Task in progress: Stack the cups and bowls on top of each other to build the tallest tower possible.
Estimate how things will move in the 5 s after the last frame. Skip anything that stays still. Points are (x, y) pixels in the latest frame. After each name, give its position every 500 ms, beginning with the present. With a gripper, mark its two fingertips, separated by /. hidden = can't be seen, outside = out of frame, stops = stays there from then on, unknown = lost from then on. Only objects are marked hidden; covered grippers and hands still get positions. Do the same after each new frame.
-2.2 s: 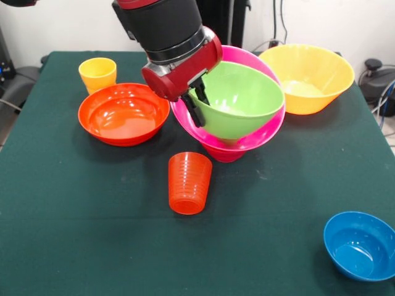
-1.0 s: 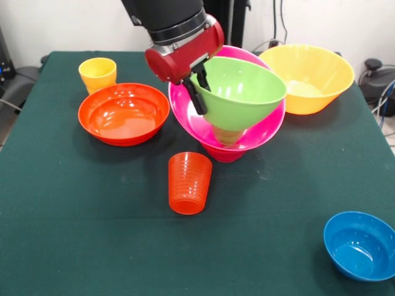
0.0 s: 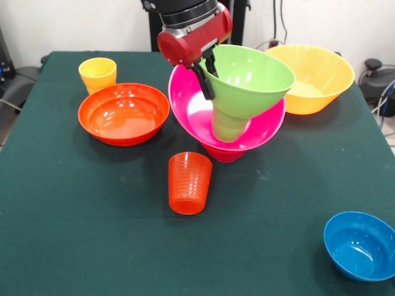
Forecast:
green bowl: (248, 81) (244, 78) (237, 75) (229, 74) (230, 75) (234, 78) stops
robot gripper: (210, 98)/(218, 80) (212, 95)/(219, 75) (202, 93)/(209, 74) (194, 92)/(201, 73) (193, 94)/(205, 75) (194, 100)/(218, 79) (196, 101)/(220, 81) (197, 99)/(222, 81) (197, 95)/(224, 77) (202, 92)/(229, 74) (213, 95)/(240, 76)

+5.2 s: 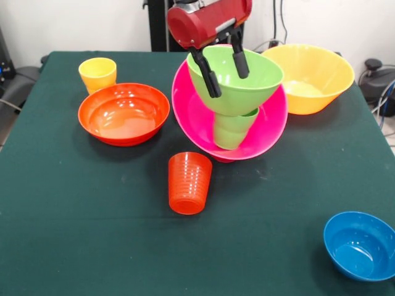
robot gripper: (216, 96)/(244, 77) (220, 99)/(251, 79) (262, 88)/(294, 63) (371, 78)/(394, 52) (394, 109)/(394, 82) (394, 158)/(394, 130) (370, 178)/(391, 148) outside outside outside (379, 86)/(394, 70)

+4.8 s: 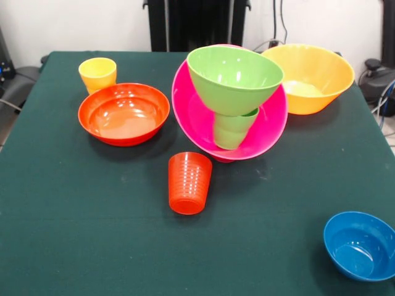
robot gripper: (391, 69)/(394, 55) (374, 100)/(394, 84) (389, 108)/(394, 91) (394, 111)/(394, 93) (392, 103)/(394, 86) (361, 81)/(385, 64) (322, 62)/(363, 47) (305, 52)/(349, 39) (294, 39)/(338, 29) stops

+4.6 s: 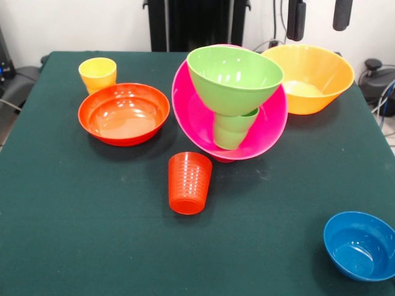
robot gripper: (295, 40)/(339, 30) (296, 41)/(340, 31) (295, 43)/(339, 33) (295, 44)/(339, 34) (294, 46)/(338, 36) (292, 58)/(335, 46) stops

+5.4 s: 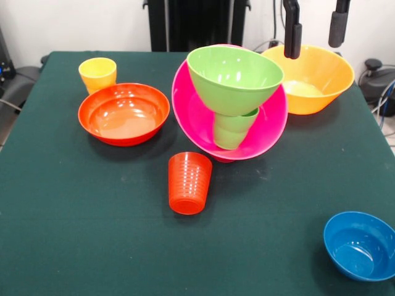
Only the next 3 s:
robot gripper: (292, 58)/(335, 46) (292, 59)/(335, 47) (291, 58)/(334, 46) (242, 42)/(288, 32) (181, 24)/(229, 16) (156, 9)/(205, 2) outside

